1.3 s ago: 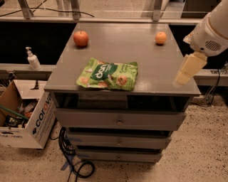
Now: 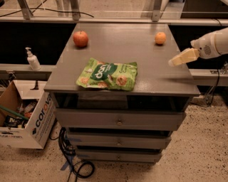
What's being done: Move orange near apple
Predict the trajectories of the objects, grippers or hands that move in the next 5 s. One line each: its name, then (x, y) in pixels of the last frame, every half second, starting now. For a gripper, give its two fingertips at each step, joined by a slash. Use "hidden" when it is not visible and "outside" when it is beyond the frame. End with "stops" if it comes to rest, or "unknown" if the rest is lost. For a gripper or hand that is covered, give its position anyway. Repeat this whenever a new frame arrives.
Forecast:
small orange: (160, 38) (160, 38) (160, 38) (160, 38) (160, 38) (160, 38) (160, 38) (160, 38) (159, 36) (152, 34) (136, 35)
robot gripper: (170, 64)/(192, 43) (168, 62)/(189, 43) (163, 59)/(184, 41) (157, 54)/(179, 39) (153, 50)/(175, 38) (152, 47)/(171, 37) (152, 44)/(166, 36) (153, 42)/(162, 36) (151, 39)/(158, 33) (145, 38)/(152, 31) (130, 41)/(136, 32)

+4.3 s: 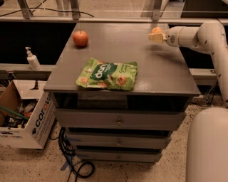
small orange: (157, 34) (142, 35) (124, 37) (110, 35) (103, 34) (100, 35) (100, 38) (94, 41) (91, 42) (90, 42) (88, 42)
robot gripper: (150, 37)/(156, 31) (135, 39)/(142, 32) (118, 43)/(124, 33) (105, 41)/(111, 31) (97, 40)/(103, 31) (94, 40)/(101, 32) (94, 43)/(101, 36) (88, 46)/(95, 38) (85, 47)/(91, 39) (83, 47)/(90, 39) (81, 47)/(88, 39)

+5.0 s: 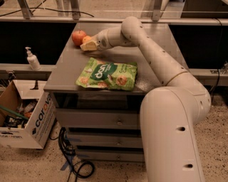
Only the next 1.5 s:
small orange: (88, 42) (92, 44) (93, 45) (93, 47)
robot gripper: (81, 47)/(88, 39) (79, 52)/(95, 35) (88, 51)/(106, 33) (97, 49)/(115, 32)

